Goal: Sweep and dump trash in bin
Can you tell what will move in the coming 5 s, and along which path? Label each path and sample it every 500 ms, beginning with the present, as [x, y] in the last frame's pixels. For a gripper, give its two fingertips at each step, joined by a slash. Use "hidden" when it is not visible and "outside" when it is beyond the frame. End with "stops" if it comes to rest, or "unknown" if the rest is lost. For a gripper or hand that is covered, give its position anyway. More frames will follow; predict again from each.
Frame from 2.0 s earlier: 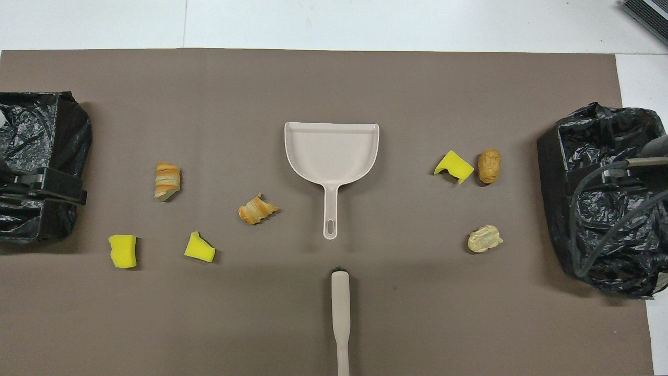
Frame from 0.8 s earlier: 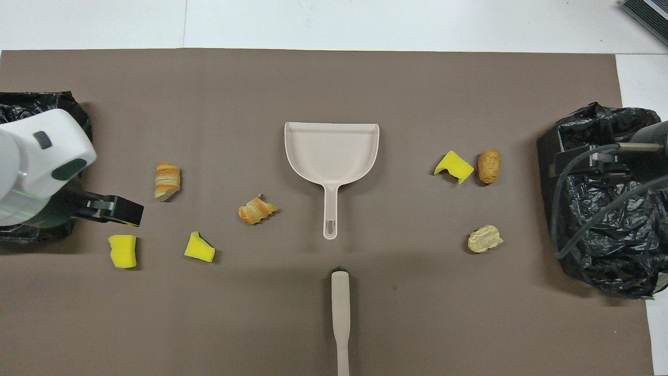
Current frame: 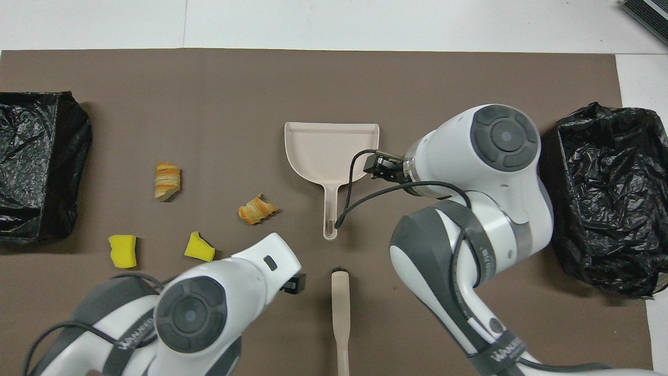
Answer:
beige dustpan: [332, 165] [332, 165] [332, 165] [332, 165] [336, 165] [354, 161] [357, 151] [370, 147] [372, 164] [365, 187] [369, 204]
beige hand brush: [341, 328] [341, 328] [341, 328] [341, 328] [341, 328] [341, 328] [339, 328] [310, 303] [253, 261] [197, 229] [113, 215]
robot's left gripper: [291, 275]/[247, 269] [347, 341]/[305, 335] [363, 373]/[321, 366] [364, 372]/[322, 366] [358, 368]/[330, 364] [356, 365]/[332, 363] [350, 364]/[339, 364] [327, 339]/[316, 341] [265, 272]/[255, 278] [184, 233]/[173, 240] [102, 230]/[89, 232]
robot's right gripper: [418, 189]/[376, 174] [364, 213]/[327, 197] [353, 215]/[318, 198] [356, 225]/[327, 219] [349, 223]/[335, 220] [350, 220]/[336, 218] [355, 211]/[341, 210] [417, 185]/[403, 192] [432, 190]/[424, 202] [429, 211]/[424, 225] [440, 206]/[439, 221]

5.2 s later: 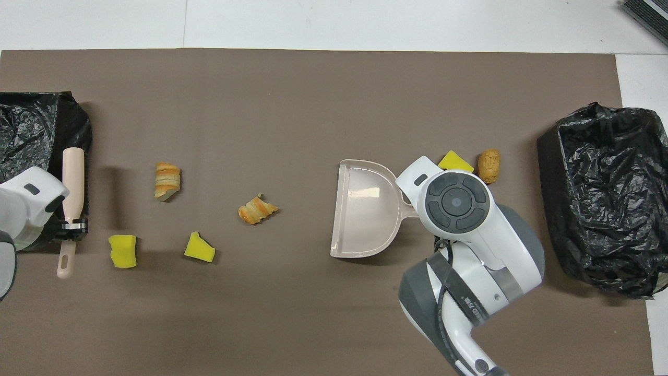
beige dustpan: [374, 210] [375, 211] [375, 212] [374, 214] [374, 218] [372, 221] [369, 225] [372, 227] stops
beige hand brush: [71, 212] [82, 255] [154, 255] [209, 246] [265, 239] [307, 243] [346, 251] [327, 236] [230, 189] [161, 176] [180, 184]
striped croissant chunk: [167, 181] [167, 181] [167, 181] [178, 173] [185, 171] [185, 171] [185, 171] [185, 171] hidden [185, 171] [213, 173]
small croissant piece: [257, 210] [257, 210] [257, 210] [265, 207] [282, 200] [322, 198] [365, 204] stops
yellow sponge block: [123, 251] [123, 251] [173, 247] [229, 240] [283, 237] [322, 243] hidden [354, 256] stops
yellow sponge wedge: [199, 248] [199, 248] [199, 248] [247, 252] [297, 260] hidden hidden [309, 281] stops
robot's left gripper: [76, 235]/[63, 236] [86, 277]/[73, 279] [163, 275]/[152, 278] [222, 264]/[212, 267] [277, 258]/[267, 261] [321, 263]/[311, 265] [356, 273]/[345, 274] [336, 258]/[324, 260] [240, 212]/[229, 214] [154, 195]/[143, 196] [175, 207]/[165, 207]
robot's right gripper: [440, 204]/[440, 219] [442, 205]/[442, 220] [442, 207]/[442, 221] [442, 207]/[442, 222] [441, 209]/[441, 224] [438, 216]/[438, 231] [435, 221]/[434, 236] [441, 216]/[442, 231] stops

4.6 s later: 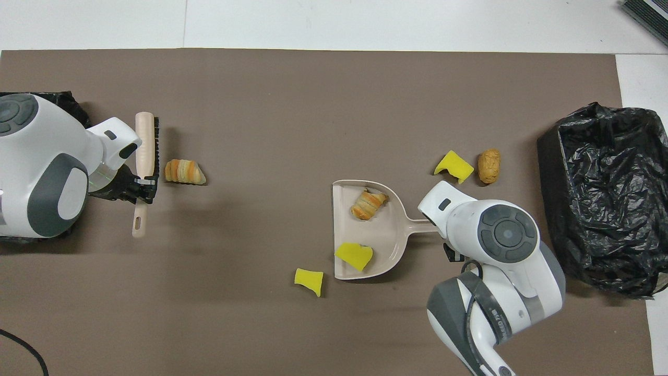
beige hand brush: [144, 173] [192, 188] [278, 223] [326, 257] [340, 267] [329, 275] [323, 298] [318, 313] [343, 268] stops
striped croissant chunk: [185, 171] [222, 173] [305, 182] [355, 204] [365, 213] [359, 213] [360, 214] [360, 215] [360, 208] [365, 202] [366, 196]
small croissant piece: [367, 205] [367, 205] [367, 205] [379, 220] [385, 232] [384, 232] [385, 234] [385, 235] [385, 235] [386, 228] [386, 224]
yellow sponge block: [354, 256] [354, 256] [354, 256] [357, 256] [368, 257] [366, 257] [366, 258] [366, 259] [368, 259] hidden hidden
yellow sponge wedge: [309, 281] [309, 281] [309, 281] [309, 281] [309, 281] hidden hidden [310, 274] [347, 221] [350, 216] [350, 212]
robot's left gripper: [149, 198]/[137, 199] [196, 211]/[185, 211] [284, 247]/[274, 246] [336, 287]/[326, 285] [344, 287]/[333, 289] [343, 319]/[335, 329] [339, 335]/[332, 344] [340, 309]/[331, 315] [359, 286]/[350, 290] [357, 292]/[346, 293] [345, 293]/[333, 294]

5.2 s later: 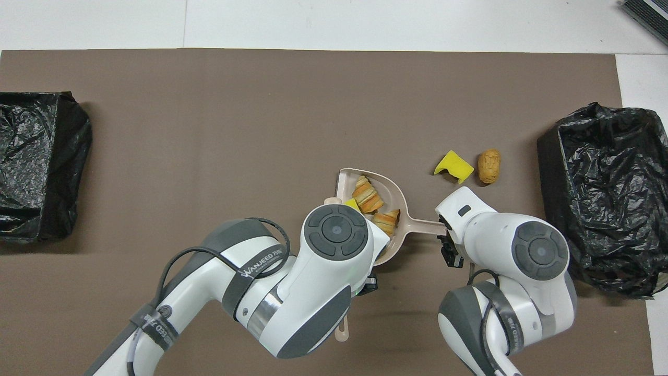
beige dustpan: [376, 218] [390, 201] [445, 160] [525, 144] [557, 152] [614, 165] [653, 170] [661, 181] [661, 180] [664, 157] [663, 156]
beige hand brush: [337, 269] [306, 234] [307, 242] [334, 264] [344, 285] [354, 314] [357, 324] stops
striped croissant chunk: [366, 194] [382, 175] [441, 134] [513, 116] [540, 125] [593, 137] [634, 142] [652, 153] [643, 164] [610, 166] [602, 166]
small croissant piece: [385, 222] [395, 209] [452, 172] [527, 156] [558, 163] [619, 173] [659, 178] [666, 190] [650, 201] [616, 198] [607, 197]
yellow sponge block: hidden [372, 228] [423, 187] [495, 172] [527, 182] [590, 196] [634, 203] [645, 211] [640, 219] [632, 222] [630, 222]
yellow sponge wedge: [350, 210] [365, 192] [419, 150] [491, 135] [520, 146] [577, 162] [619, 169] [618, 184] [601, 200] [594, 207] [592, 209]
robot's left gripper: [335, 284]/[323, 285] [310, 258]/[298, 260] [313, 262]/[301, 264] [347, 296]/[336, 297] [361, 338]/[350, 339] [364, 353]/[353, 355] stops
robot's right gripper: [443, 221]/[441, 235] [458, 212]/[454, 227] [523, 183]/[517, 197] [616, 162]/[610, 178] outside outside outside outside outside outside outside

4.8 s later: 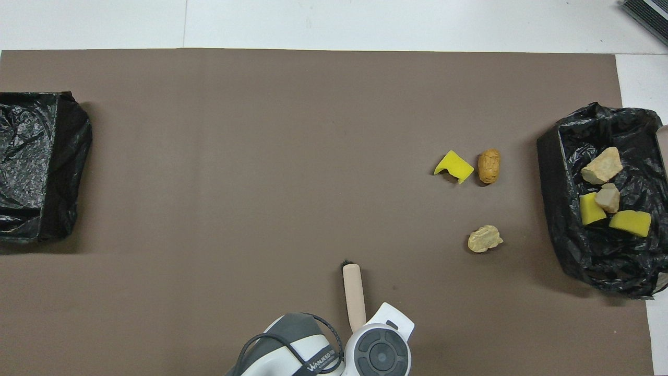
beige dustpan: [665, 151] [661, 162] [633, 155] [569, 141] [527, 138] [421, 175] [362, 178] [340, 175] stops
beige hand brush: [359, 325] [354, 321] [349, 318] stops
robot's left gripper: [368, 354]/[357, 356] [365, 350]/[354, 352] [358, 346]/[345, 348] [363, 329]/[324, 338] [344, 311]/[300, 318] [290, 283]/[245, 285] [233, 270]/[189, 268] [224, 269]/[181, 267] [222, 270]/[178, 268] [220, 273]/[177, 271] [220, 276]/[176, 274]
robot's right gripper: outside outside outside [662, 163]/[650, 176] [551, 192]/[534, 197] [437, 223]/[421, 223] [369, 237]/[354, 236] [340, 237]/[317, 235] [366, 269]/[323, 264] [367, 341]/[325, 339] [372, 359]/[341, 358]

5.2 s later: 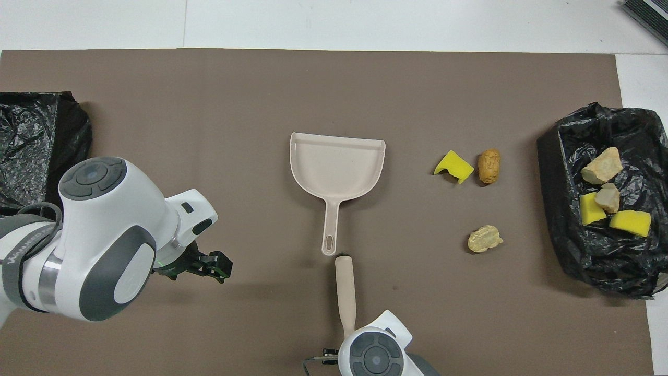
beige dustpan: [336, 175] [336, 175] [336, 175] [336, 175] [336, 175] [336, 175] [338, 177] [344, 184] [354, 196] [351, 203] [362, 213]
beige hand brush: [348, 316] [355, 315] [417, 274] [500, 206] [538, 167] [540, 156] [529, 139] [523, 139] [526, 151] [517, 167] [471, 178]
notched yellow sponge piece: [454, 166] [454, 166] [454, 166] [454, 166] [454, 166] [454, 166] [454, 166] [454, 166] [454, 166] [453, 166] [427, 167]
brown oval nugget: [488, 166] [488, 166] [488, 166] [488, 166] [488, 166] [488, 166] [488, 166] [488, 166] [488, 166] [487, 167] [452, 181]
robot's left gripper: [220, 277]/[176, 275] [233, 272]/[190, 267] [279, 244]/[236, 238] [325, 231]/[286, 227] [346, 236]/[308, 233] [345, 235]/[315, 232] [339, 237]/[325, 235] [331, 244]/[317, 239] [318, 256]/[306, 247] [299, 256]/[289, 246] [302, 256]/[294, 244]
robot's right gripper: [364, 358]/[346, 357] [360, 363]/[347, 363] [429, 313]/[415, 314] [531, 237]/[517, 241] [561, 187]/[548, 192] [560, 167]/[548, 173] [547, 155]/[537, 163] [555, 151]/[545, 159] [546, 180]/[536, 185] [535, 198]/[525, 203] [493, 206]/[484, 211]

